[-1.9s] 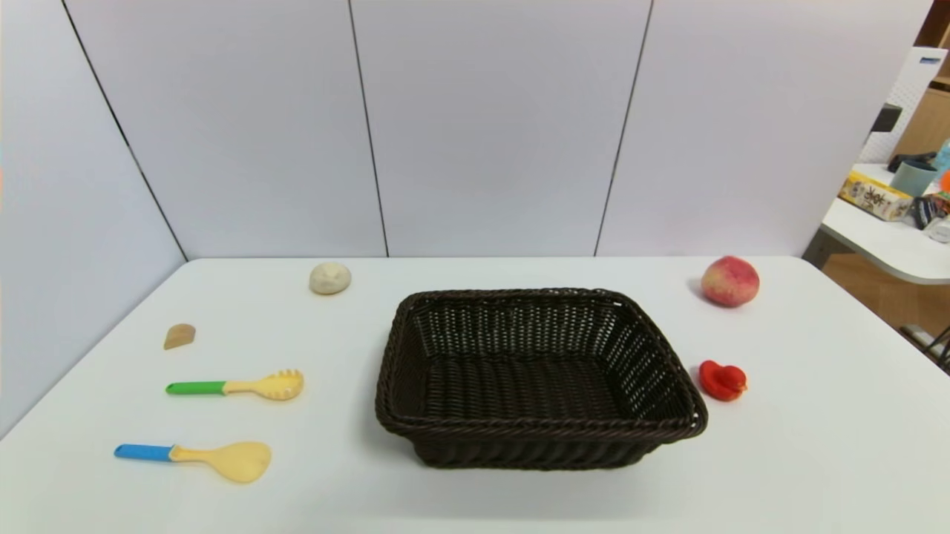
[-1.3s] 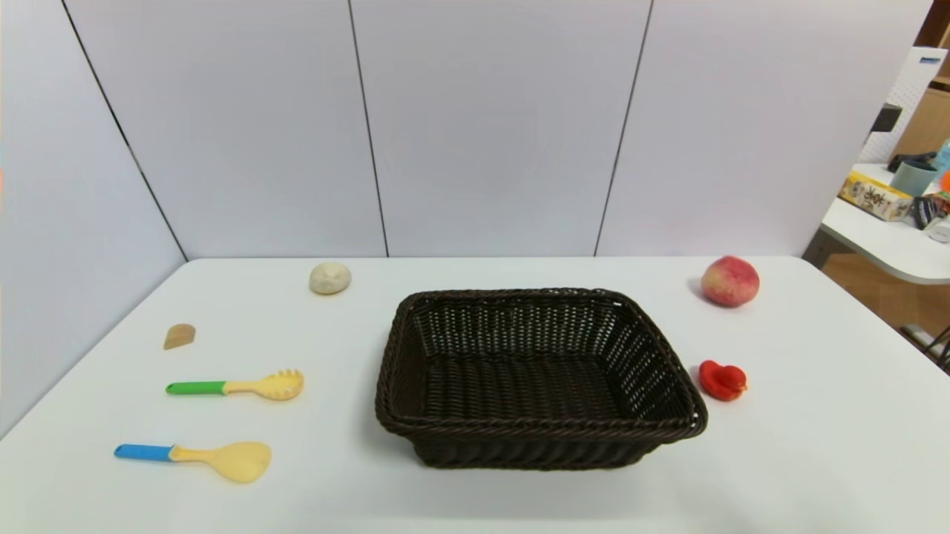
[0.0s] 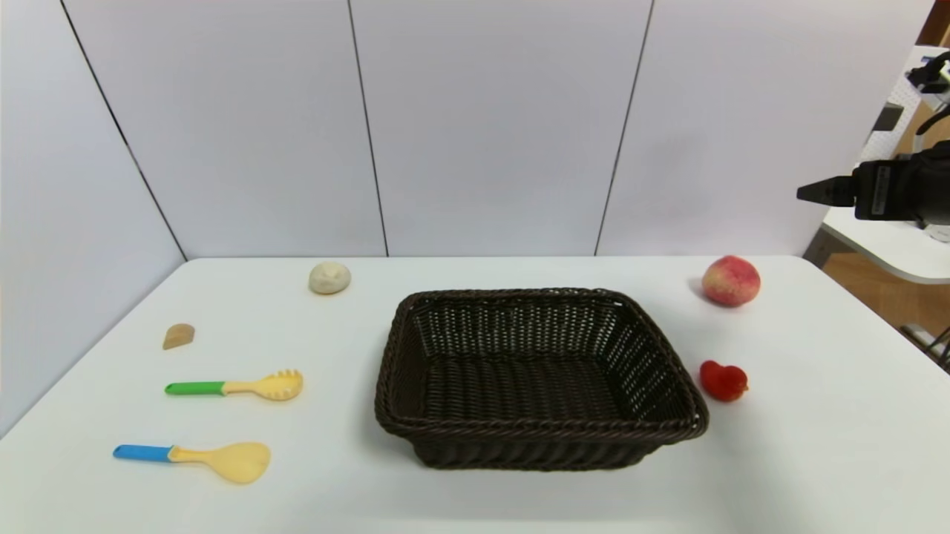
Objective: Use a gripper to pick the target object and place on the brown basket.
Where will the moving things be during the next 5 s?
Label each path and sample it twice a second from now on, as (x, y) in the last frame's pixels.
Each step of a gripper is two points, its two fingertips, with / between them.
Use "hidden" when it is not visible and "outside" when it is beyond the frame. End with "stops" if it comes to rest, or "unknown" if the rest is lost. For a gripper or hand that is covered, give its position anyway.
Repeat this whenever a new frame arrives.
robot's right gripper: (801, 200)/(892, 197) (775, 191)/(863, 194) (754, 223)/(838, 229) (737, 259)/(818, 268) (726, 261)/(802, 269) (715, 277)/(788, 285) (710, 283)/(782, 291) (706, 282)/(776, 290) (704, 284)/(773, 292) (712, 286)/(759, 291) (714, 281)/(760, 285)

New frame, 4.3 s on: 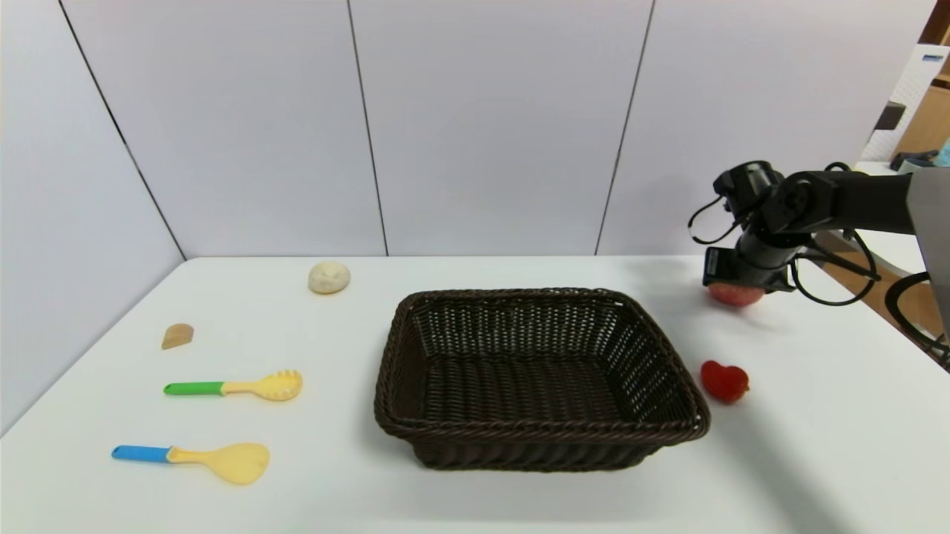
red peach: (735, 282) (735, 282) (742, 260) (756, 206) (773, 135) (791, 74) (837, 141) (784, 137) (712, 196) (658, 240) (610, 278)
robot's right gripper: (712, 286)/(760, 291) (713, 286)/(759, 291) (715, 268)/(762, 272) (731, 220)/(781, 221) (740, 144)/(800, 139) (747, 95)/(817, 80) (789, 184)/(843, 147) (730, 171)/(782, 139) (665, 231)/(703, 198) (635, 267)/(665, 231) (592, 304)/(618, 266)

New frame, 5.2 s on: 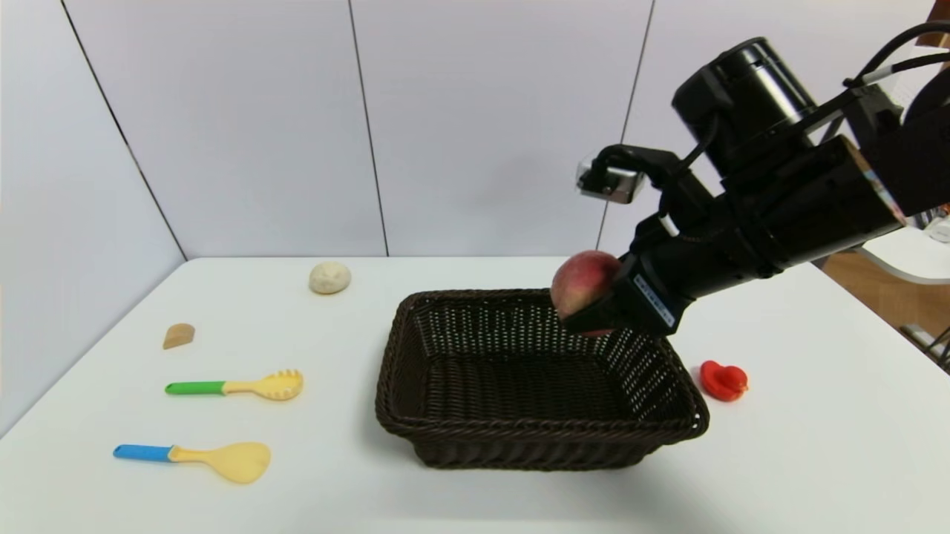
red peach: (591, 294) (546, 333) (530, 347) (525, 354) (521, 360) stops
robot's right gripper: (569, 326)/(594, 287) (526, 368)/(549, 325) (512, 380)/(535, 339) (505, 388)/(528, 350) (499, 392)/(522, 356) (493, 393)/(521, 349) (487, 377)/(520, 328) (494, 366)/(529, 313) (500, 314)/(538, 256) (562, 202)/(616, 155) (679, 124)/(751, 88)

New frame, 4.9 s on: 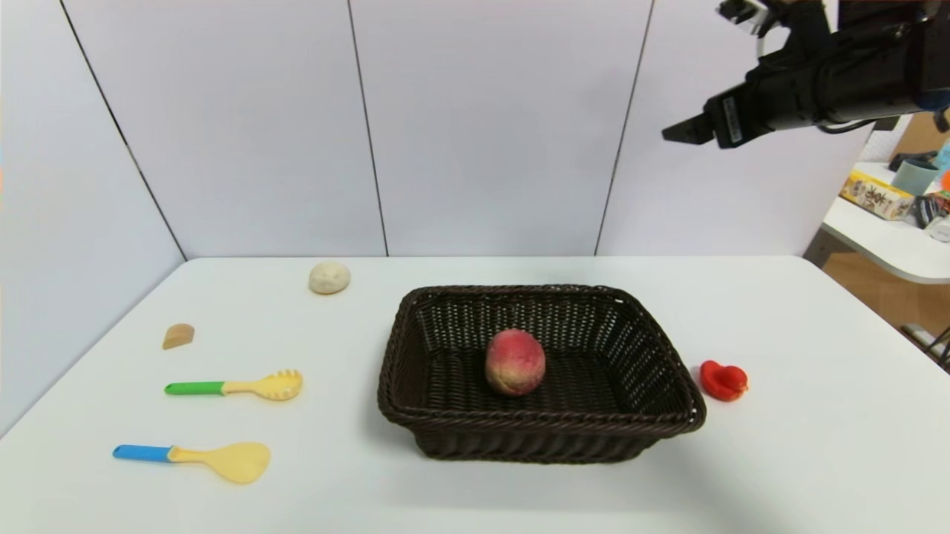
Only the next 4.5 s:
robot's right gripper: (664, 136)/(733, 99) (739, 86)/(825, 51) (829, 105)/(932, 69) (903, 256)/outside outside outside outside outside outside outside

